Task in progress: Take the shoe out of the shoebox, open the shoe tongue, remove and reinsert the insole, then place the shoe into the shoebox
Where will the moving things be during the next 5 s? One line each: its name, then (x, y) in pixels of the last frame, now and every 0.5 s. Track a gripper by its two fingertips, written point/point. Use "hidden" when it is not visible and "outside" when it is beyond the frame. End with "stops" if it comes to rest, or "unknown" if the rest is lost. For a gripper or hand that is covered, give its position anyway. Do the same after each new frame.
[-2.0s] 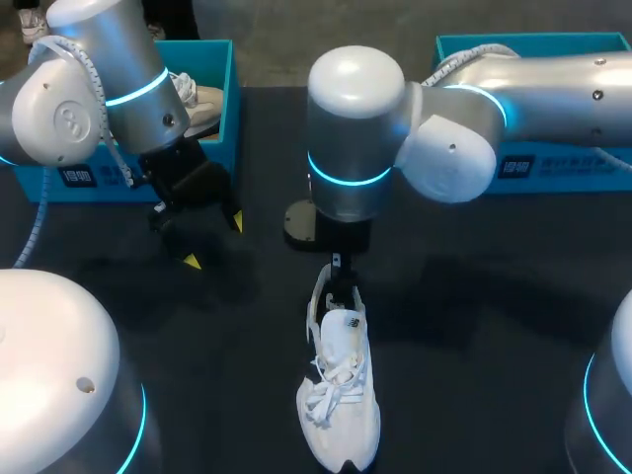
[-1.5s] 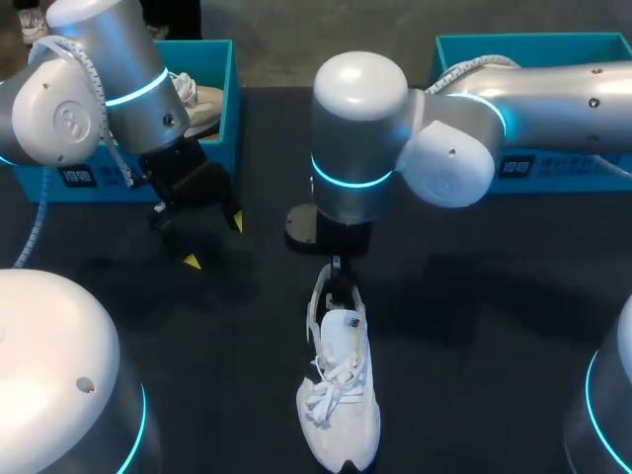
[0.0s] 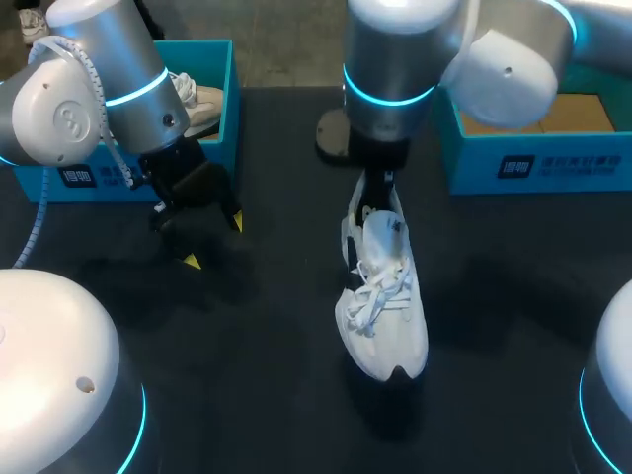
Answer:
white sneaker: (382, 282) (393, 271) (478, 193) (535, 141) (554, 123) (578, 93) (600, 63) (608, 62) (602, 66) (586, 59) (572, 46)
robot's right gripper: (375, 194)/(376, 187) (388, 184)/(389, 177) (460, 107)/(460, 100) (504, 62)/(503, 55) (512, 64)/(511, 57) (559, 5)/outside outside outside outside outside outside

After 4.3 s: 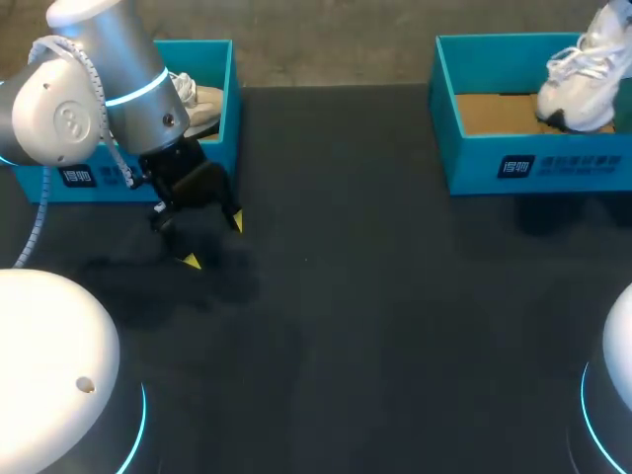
white sneaker: (591, 66) (577, 47) (566, 54) (558, 78) (551, 76) (549, 75) (542, 97) (546, 102) (544, 116) (544, 122) (545, 123)
robot's right gripper: outside outside outside outside outside (630, 63)/outside (619, 82)/(626, 81) (625, 96)/(630, 95) (619, 114)/(626, 113) (617, 124)/(623, 123) (618, 126)/(625, 125)

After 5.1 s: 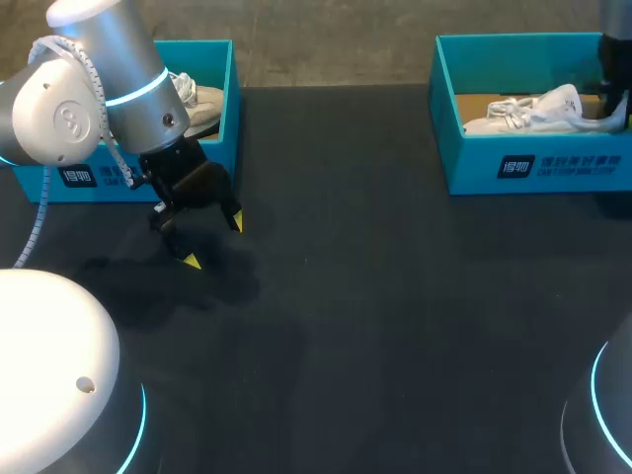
robot's left gripper: (234, 232)/(198, 265) (234, 232)/(198, 265) (234, 232)/(198, 265) (234, 232)/(198, 265) (234, 232)/(198, 265) (234, 232)/(198, 265) (234, 232)/(198, 265) (234, 232)/(198, 265) (217, 206)/(173, 235) (163, 148)/(111, 159) (140, 119)/(88, 126)
robot's right gripper: (619, 128)/(625, 127) (617, 135)/(624, 134) (614, 140)/(621, 140) (608, 145)/(620, 144) (598, 134)/(629, 132) (593, 103)/outside (600, 81)/outside (590, 88)/outside stops

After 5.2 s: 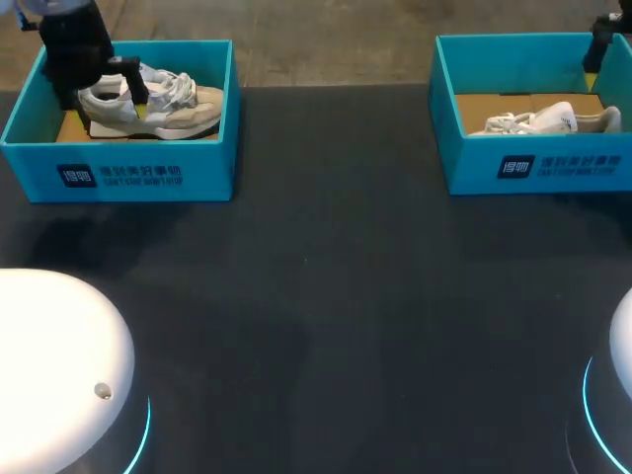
robot's left gripper: (138, 117)/(86, 121) (111, 89)/(60, 84) (81, 67)/(32, 62) (80, 62)/(33, 58) (87, 64)/(42, 62) (96, 79)/(53, 74) (96, 87)/(57, 84) (102, 95)/(61, 93) (103, 101)/(68, 101) (105, 107)/(76, 107) (93, 108)/(83, 108)

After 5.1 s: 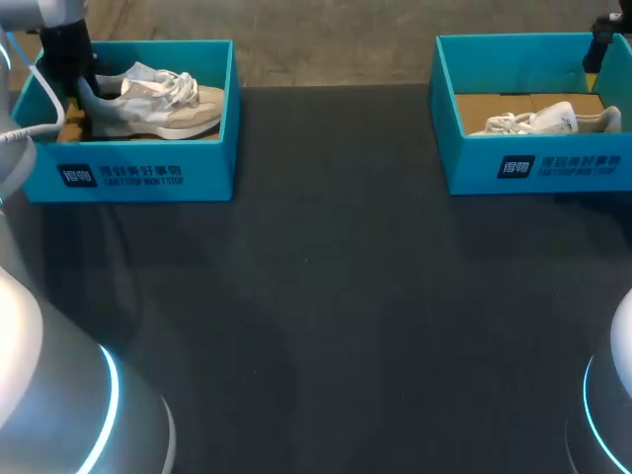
beige and white sneaker: (150, 105) (147, 91) (142, 86) (134, 73) (121, 47) (124, 50) (159, 92) (194, 134) (227, 183) (261, 232) (295, 280)
robot's left gripper: (92, 107)/(83, 107) (84, 96)/(76, 96) (78, 96)/(70, 96) (67, 76)/(59, 75) (49, 48)/(41, 47) (43, 34)/(33, 32) (65, 59)/(55, 57) (102, 133)/(91, 131) (121, 189)/(109, 187) (160, 227)/(149, 225) (195, 262)/(184, 259)

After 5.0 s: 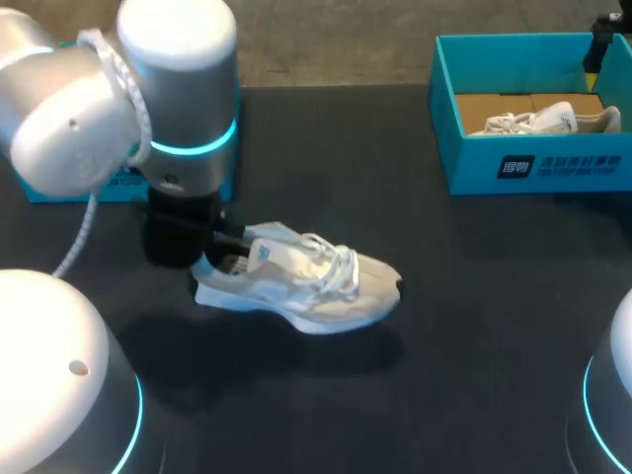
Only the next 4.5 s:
beige and white sneaker: (295, 280) (319, 307) (340, 314) (350, 317) stops
robot's left gripper: (195, 262)/(184, 259) (222, 290)/(211, 288) (250, 301)/(239, 299) (261, 304)/(252, 302) (261, 311)/(252, 309) (267, 315)/(238, 310) (283, 295)/(228, 293) (261, 274)/(203, 281) (252, 266)/(195, 286) (216, 266)/(169, 304)

